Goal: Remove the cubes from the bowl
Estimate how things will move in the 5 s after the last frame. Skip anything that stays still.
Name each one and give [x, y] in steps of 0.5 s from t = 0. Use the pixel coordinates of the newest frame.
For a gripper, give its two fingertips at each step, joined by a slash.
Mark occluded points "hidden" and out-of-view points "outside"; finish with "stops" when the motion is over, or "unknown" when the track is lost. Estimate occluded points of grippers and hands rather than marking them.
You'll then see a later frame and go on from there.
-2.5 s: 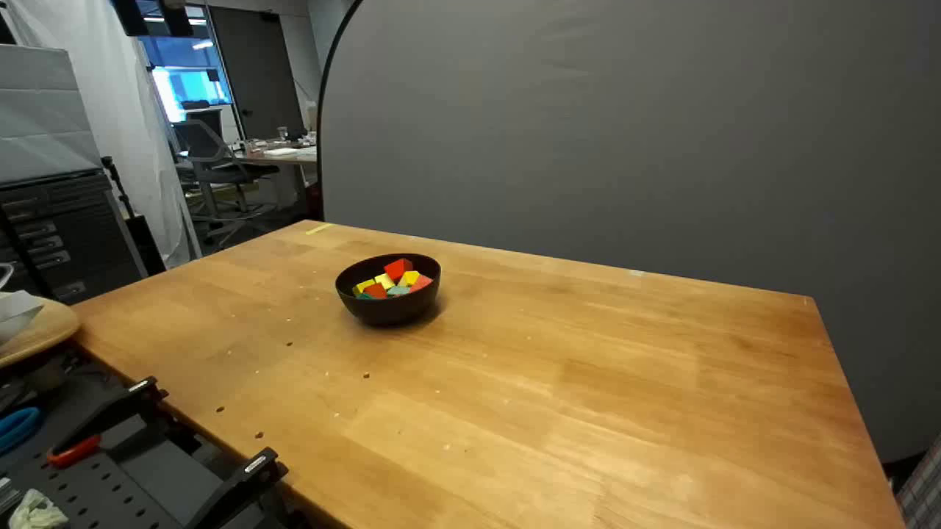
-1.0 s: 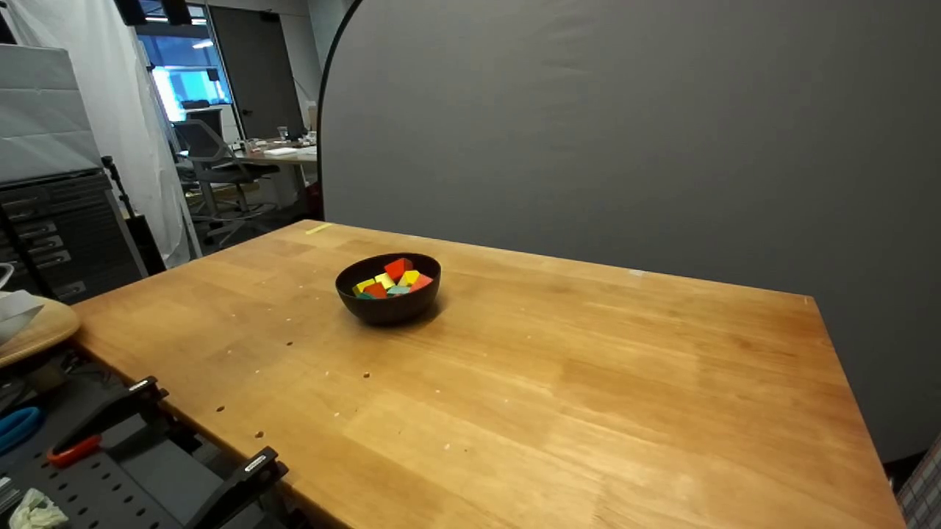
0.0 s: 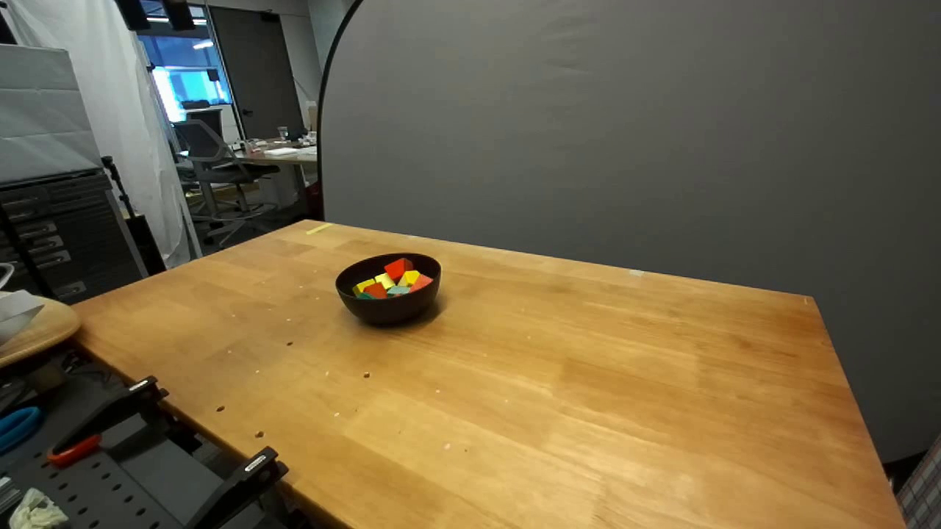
gripper: [186, 26]/[144, 28] [326, 72]/[289, 75] [368, 133]/[335, 135] [367, 173]/[340, 169] [385, 248]/[363, 233] [392, 277]/[374, 257] [402, 287]/[385, 267] [398, 290]/[391, 279] [400, 284]/[399, 283] [399, 236]/[398, 235] [375, 220]/[369, 217]

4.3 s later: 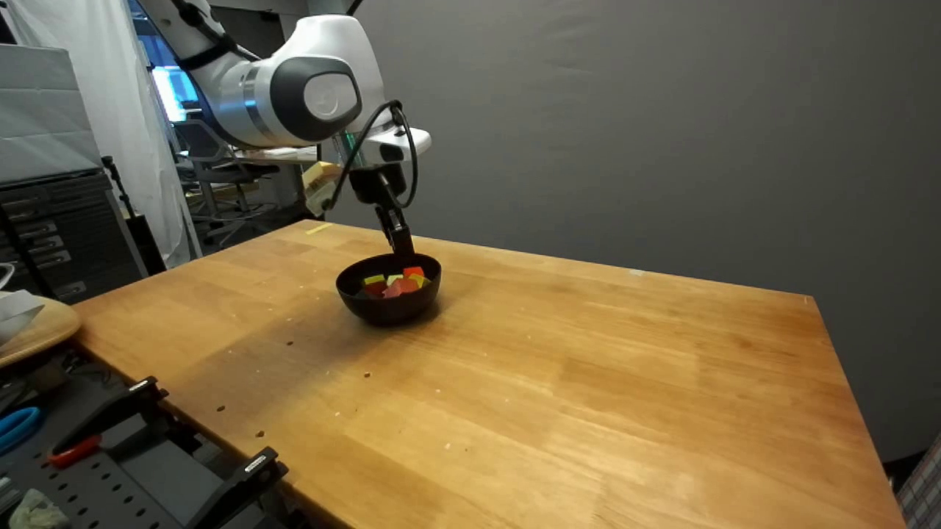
gripper: [405, 267]/[404, 265] [373, 207]/[372, 206] [390, 252]/[379, 246] [406, 270]/[389, 259] [429, 270]/[412, 258] [420, 278]/[406, 265] [421, 285]/[411, 273] [419, 276]/[414, 271] [418, 272]/[417, 271] [414, 282]/[406, 273] [405, 288]/[396, 275]

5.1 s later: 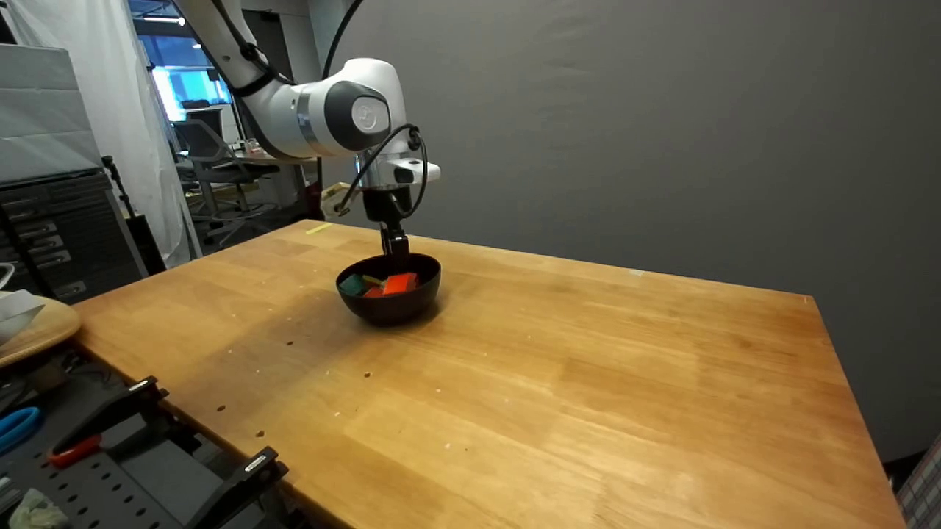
red block: [400, 276] [399, 273] [389, 220] [347, 213] [332, 236] [315, 272] [307, 284] stops
gripper: [403, 293]/[396, 282] [403, 293]/[398, 286] [392, 231]/[384, 226] [333, 201]/[321, 197] [330, 243]/[318, 240] [335, 249]/[318, 244] [376, 234]/[354, 227] [424, 273]/[409, 263] [424, 281]/[411, 270] [404, 289]/[391, 278] [397, 302]/[388, 294]

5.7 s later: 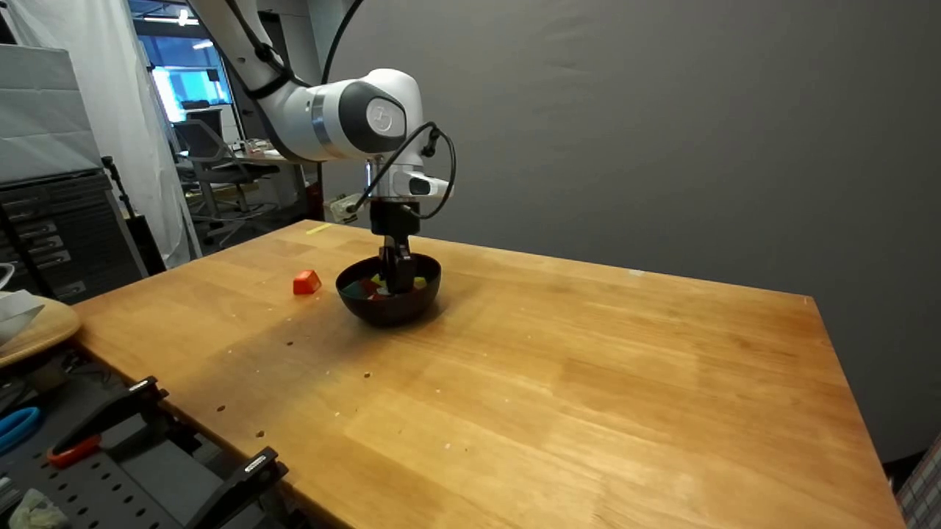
red block: [403, 292] [408, 288] [413, 284] [416, 282] [416, 282] [417, 281] [419, 278] [416, 278] [406, 278] [395, 245] [376, 238]
yellow block: [416, 284] [403, 281] [391, 278] [384, 276] [385, 278] [388, 281] [392, 281] [398, 280] [397, 278] [404, 280] [406, 281]
gripper: [400, 316]/[395, 311] [406, 297]/[406, 297] [412, 277]/[407, 272] [407, 282]/[397, 267] [410, 285]/[404, 271] [418, 295]/[416, 283] [430, 294]/[431, 280] [427, 297]/[429, 288] [417, 295]/[417, 286] [409, 259]/[409, 251] [372, 193]/[369, 186]

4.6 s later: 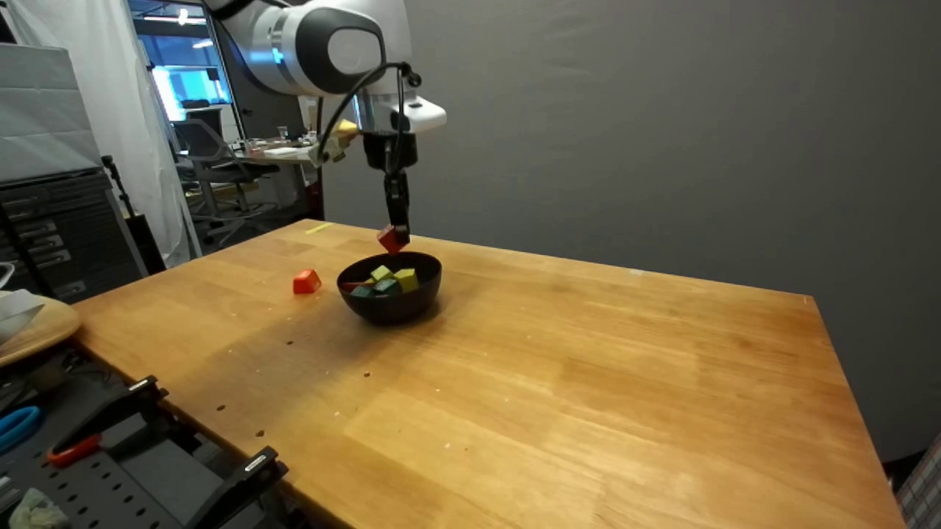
red block: [393, 238] [372, 237] [351, 237] [329, 250] [315, 273] stops
gripper: [403, 243]/[403, 235] [363, 193]/[358, 187] [344, 217]/[338, 213] [349, 222]/[339, 216] [367, 216]/[349, 204] [376, 262]/[372, 248] [386, 276]/[386, 262] [395, 280]/[396, 269] [399, 282]/[400, 270] [405, 286]/[406, 270] [408, 291]/[409, 270]

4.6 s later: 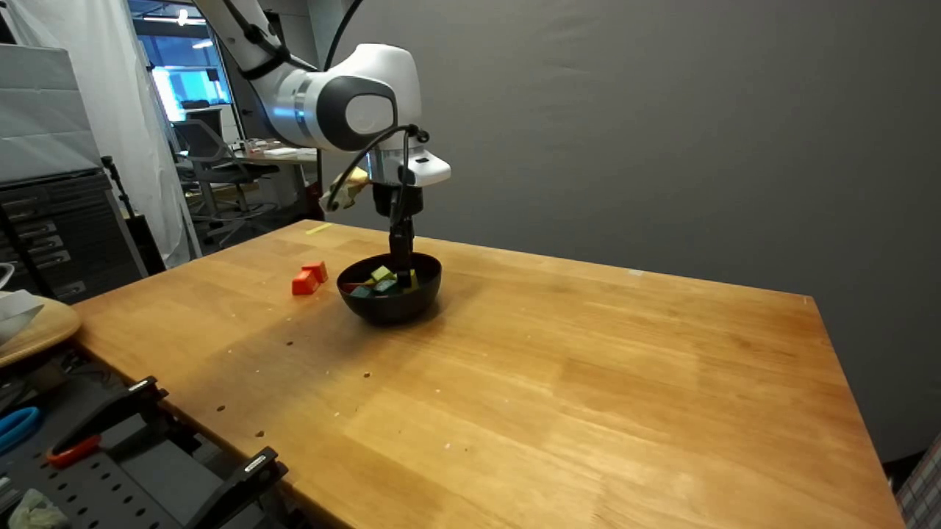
yellow block: [406, 281] [407, 279] [410, 280] [418, 274] [447, 263] [470, 277] [459, 305] [450, 328] stops
gripper: [406, 288]/[407, 269] [409, 292]/[410, 272] [413, 296]/[414, 285] [417, 292]/[419, 281] [468, 240]/[468, 229] [462, 301]/[467, 288] [445, 344]/[454, 326] [460, 282]/[470, 254] [413, 188]/[415, 163] [385, 245]/[386, 236] [392, 296]/[394, 277]

